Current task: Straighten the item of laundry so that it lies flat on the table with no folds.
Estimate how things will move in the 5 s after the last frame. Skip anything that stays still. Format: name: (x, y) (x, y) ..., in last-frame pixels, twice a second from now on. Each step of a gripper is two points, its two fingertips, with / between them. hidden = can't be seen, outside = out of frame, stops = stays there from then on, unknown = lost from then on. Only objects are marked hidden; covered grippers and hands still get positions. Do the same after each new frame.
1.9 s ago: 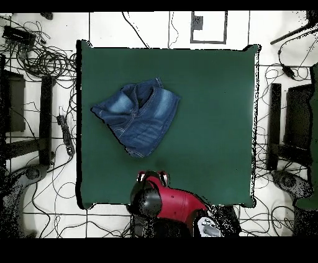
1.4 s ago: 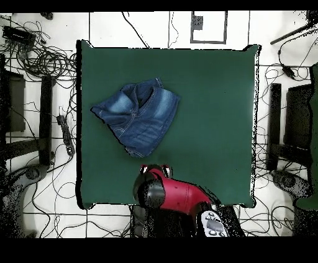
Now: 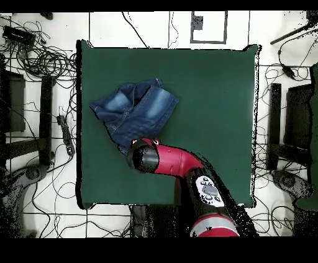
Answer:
blue denim jeans: (135, 115) (134, 115) (134, 115) (134, 115) (133, 115) (134, 117) (139, 118) (149, 115) (158, 115) (164, 118) (163, 116)
gripper: (142, 142)/(152, 142) (140, 142)/(149, 142) (140, 140)/(149, 140) (144, 138)/(144, 138) (140, 142)/(140, 142) (135, 155)/(135, 155) (146, 146)/(146, 146) (163, 128)/(163, 128) (174, 128)/(174, 128) (181, 128)/(181, 128) (178, 124)/(178, 124)

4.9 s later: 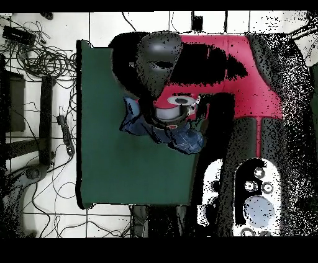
blue denim jeans: (163, 117) (161, 115) (162, 111) (162, 102) (163, 95) (163, 94) (162, 104) (166, 123) (169, 136) stops
gripper: (179, 125)/(179, 125) (176, 123)/(176, 123) (179, 114)/(179, 114) (178, 98)/(178, 98) (182, 88)/(182, 88) (176, 88)/(176, 88) (171, 107)/(171, 107) (174, 146)/(174, 146) (180, 182)/(180, 182) (180, 164)/(180, 164) (173, 168)/(183, 166)

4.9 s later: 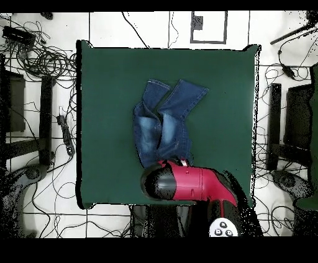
gripper: (175, 166)/(182, 165) (172, 171)/(182, 169) (172, 158)/(182, 155) (179, 120)/(190, 117) (180, 91)/(192, 88) (176, 73)/(187, 70) (170, 64)/(181, 63) (161, 72)/(172, 71) (157, 82)/(168, 82) (163, 78)/(173, 78) (185, 66)/(196, 66)

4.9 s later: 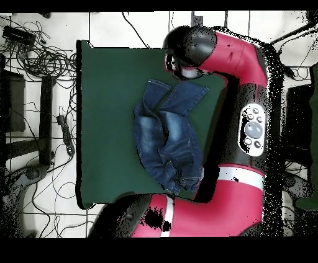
gripper: (181, 68)/(192, 68) (205, 52)/(217, 54) (204, 40)/(216, 41) (188, 53)/(200, 53) (184, 62)/(195, 62) (187, 71)/(198, 71) (189, 74)/(199, 74) (191, 75)/(200, 74) (188, 84)/(198, 84) (189, 84)/(199, 83) (191, 79)/(201, 79)

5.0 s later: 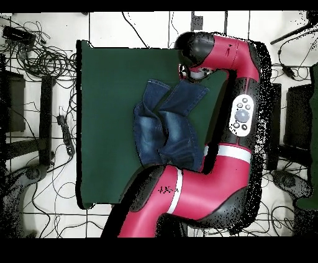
blue denim jeans: (170, 135) (170, 135) (170, 135) (170, 135) (170, 135) (170, 135) (170, 134) (171, 132) (172, 127) (173, 122) (173, 120)
gripper: (191, 79)/(201, 79) (191, 81)/(201, 80) (191, 82)/(201, 82) (189, 86)/(199, 86) (188, 88)/(198, 88) (193, 88)/(193, 88) (193, 87)/(193, 87) (195, 74)/(195, 74) (199, 54)/(199, 54) (203, 42)/(203, 42) (195, 37)/(205, 36)

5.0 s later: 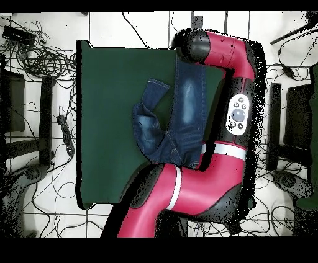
gripper: (196, 38)/(205, 37) (194, 37)/(204, 35) (189, 45)/(200, 44) (188, 52)/(199, 51) (187, 53)/(198, 52) (182, 61)/(193, 60) (174, 68)/(185, 66) (172, 66)/(183, 65) (172, 65)/(183, 64) (168, 69)/(179, 69) (166, 70)/(177, 71)

